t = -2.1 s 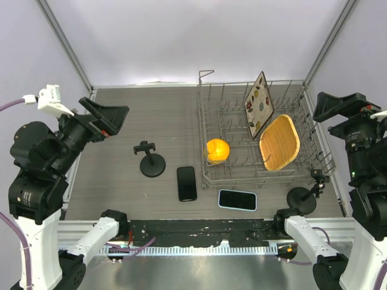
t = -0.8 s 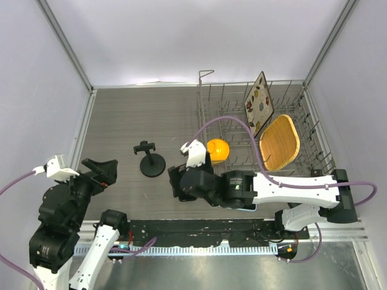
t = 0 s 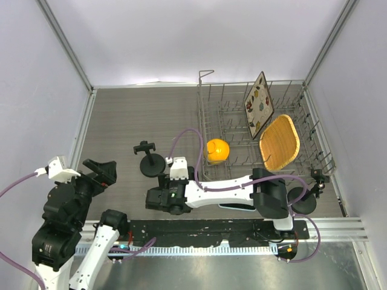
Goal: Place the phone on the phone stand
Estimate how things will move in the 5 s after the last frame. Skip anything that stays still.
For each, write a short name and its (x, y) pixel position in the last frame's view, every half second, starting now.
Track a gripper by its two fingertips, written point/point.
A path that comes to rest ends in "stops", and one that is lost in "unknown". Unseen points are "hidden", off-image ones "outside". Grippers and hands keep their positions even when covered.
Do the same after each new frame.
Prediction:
black phone: (187, 184) (187, 184) (187, 184) (186, 186) (183, 191) (181, 194) (179, 194) (178, 194) (176, 195) (174, 193) (170, 178)
robot's left gripper: (95, 172)/(114, 161) (102, 169)/(121, 159) (107, 170)/(125, 160) (107, 170)/(124, 160) (111, 166)/(128, 156) (118, 167)/(136, 157) (119, 169)/(136, 159) (120, 169)/(137, 160) (120, 170)/(138, 161) (123, 171)/(141, 163) (157, 169)/(166, 163)
robot's right gripper: (172, 185)/(193, 184) (176, 191)/(197, 188) (177, 196)/(197, 192) (179, 196)/(196, 193) (178, 208)/(194, 200) (170, 210)/(188, 198) (171, 205)/(189, 194) (171, 203)/(188, 192) (168, 200)/(183, 193) (171, 204)/(186, 193) (163, 185)/(178, 175)

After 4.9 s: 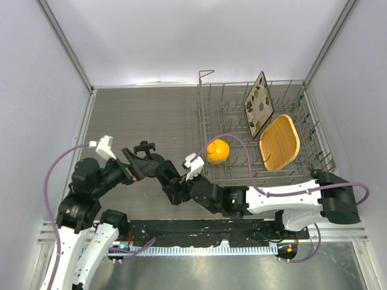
black phone: (171, 179) (168, 175) (165, 173) (166, 177) (165, 180) (167, 186) (166, 186) (166, 189) (164, 191) (154, 186) (112, 176)
robot's left gripper: (145, 167)/(158, 162) (159, 169)/(166, 165) (160, 167)/(161, 166) (165, 168)/(166, 168) (164, 168)/(164, 169) (166, 175)/(166, 176) (166, 173)/(166, 175) (165, 173)/(166, 177) (166, 171)/(166, 174) (156, 163)/(158, 165) (96, 160)/(99, 160)
robot's right gripper: (165, 187)/(180, 177) (161, 183)/(177, 173) (155, 183)/(171, 171) (172, 199)/(183, 183) (164, 210)/(167, 196) (178, 192)/(184, 178) (167, 196)/(167, 194) (167, 200)/(167, 199) (165, 201)/(165, 200) (162, 196)/(166, 187) (165, 167)/(179, 160)

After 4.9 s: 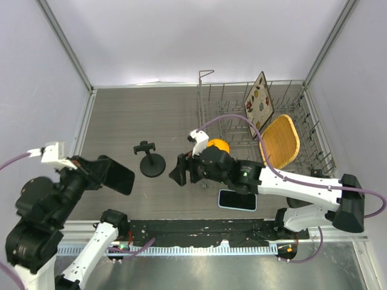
black phone: (114, 175) (102, 181) (109, 182) (112, 183) (139, 183) (155, 178) (169, 168) (176, 166) (177, 166) (174, 162) (169, 160)
black phone stand with round base: (151, 160) (151, 160) (151, 160) (151, 160) (150, 163) (157, 171) (162, 179) (164, 182) (164, 183) (163, 181) (161, 175)
robot's left gripper: (107, 158)/(110, 158) (91, 166)/(94, 165) (102, 167)/(105, 166) (105, 168)/(108, 167) (144, 169)/(146, 170) (164, 164)/(165, 167) (173, 160)/(173, 163) (183, 158)/(183, 161) (185, 160)/(184, 163) (180, 156)/(180, 159) (159, 148)/(162, 150)
robot's right gripper: (170, 175)/(184, 167) (150, 155)/(163, 149) (151, 151)/(161, 146) (151, 147)/(157, 144) (164, 153)/(164, 152) (172, 159)/(173, 158) (174, 159)/(175, 158) (170, 162)/(171, 161) (171, 163)/(172, 162) (171, 159)/(172, 158) (169, 158)/(170, 157)

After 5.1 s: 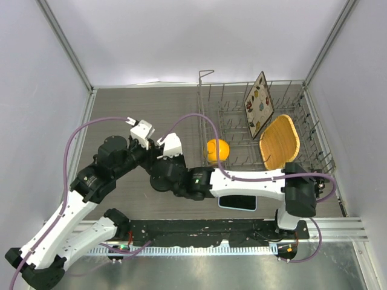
black phone: (168, 160) (163, 168) (167, 174) hidden (147, 149) (157, 161) (167, 169) (171, 173) (165, 173) (169, 162) (169, 155)
black phone stand with round base: (161, 174) (160, 179) (166, 189) (158, 172) (151, 164) (161, 176) (170, 185) (174, 190) (167, 193) (170, 188) (166, 185)
robot's left gripper: (158, 148)/(161, 150) (160, 152)/(162, 154) (170, 157)/(172, 160) (161, 142)/(165, 144) (152, 134)/(156, 136) (164, 155)/(166, 157) (173, 165)/(174, 169) (172, 167)/(173, 170) (174, 163)/(175, 167) (145, 147)/(163, 160) (152, 162)/(167, 171)
robot's right gripper: (169, 157)/(170, 157) (168, 165)/(169, 164) (179, 174)/(180, 174) (165, 165)/(165, 164) (170, 185)/(181, 178) (170, 175)/(177, 156) (167, 176)/(167, 166) (169, 180)/(169, 169) (166, 178)/(166, 171) (173, 167)/(175, 162) (172, 156)/(173, 151)

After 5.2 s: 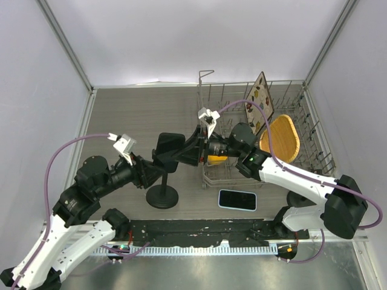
black phone: (169, 152) (167, 152) (161, 155) (154, 170) (154, 170) (151, 173) stops
black phone stand with round base: (163, 184) (166, 183) (171, 179) (163, 181) (162, 183) stops
robot's left gripper: (158, 165)/(165, 170) (153, 163)/(163, 168) (121, 155)/(139, 157) (126, 160)/(144, 161) (124, 160)/(143, 160) (126, 163)/(143, 164) (130, 165)/(152, 171) (137, 163)/(156, 176) (140, 157)/(160, 170) (147, 158)/(166, 174) (139, 156)/(162, 166)
robot's right gripper: (172, 157)/(173, 152) (173, 156)/(173, 150) (166, 151)/(168, 146) (156, 175)/(158, 168) (160, 176)/(163, 170) (155, 179)/(158, 175) (157, 189)/(165, 178) (165, 189)/(173, 178) stops

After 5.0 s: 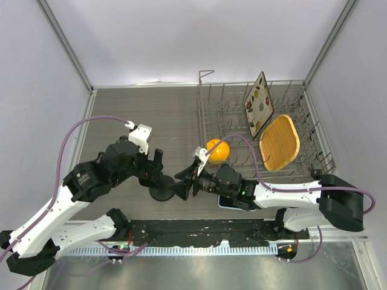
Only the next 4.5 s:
black phone: (151, 173) (151, 172) (148, 165) (138, 144) (111, 120) (87, 109) stops
black phone stand with round base: (160, 184) (160, 183) (156, 175) (145, 155) (116, 135) (93, 125) (95, 124) stops
robot's left gripper: (139, 157)/(162, 166) (143, 159)/(163, 166) (140, 155)/(161, 162) (133, 132)/(154, 137) (96, 104)/(115, 98) (63, 107)/(77, 94) (66, 109)/(76, 94) (65, 108)/(74, 93) (70, 106)/(82, 87) (71, 92)/(83, 73)
robot's right gripper: (168, 187)/(174, 176) (169, 188)/(176, 177) (170, 187)/(176, 177) (171, 185)/(177, 174) (178, 184)/(184, 173) (181, 183)/(187, 172) (177, 183)/(185, 173) (177, 182)/(184, 171) (178, 181)/(185, 171) (178, 180)/(186, 168)

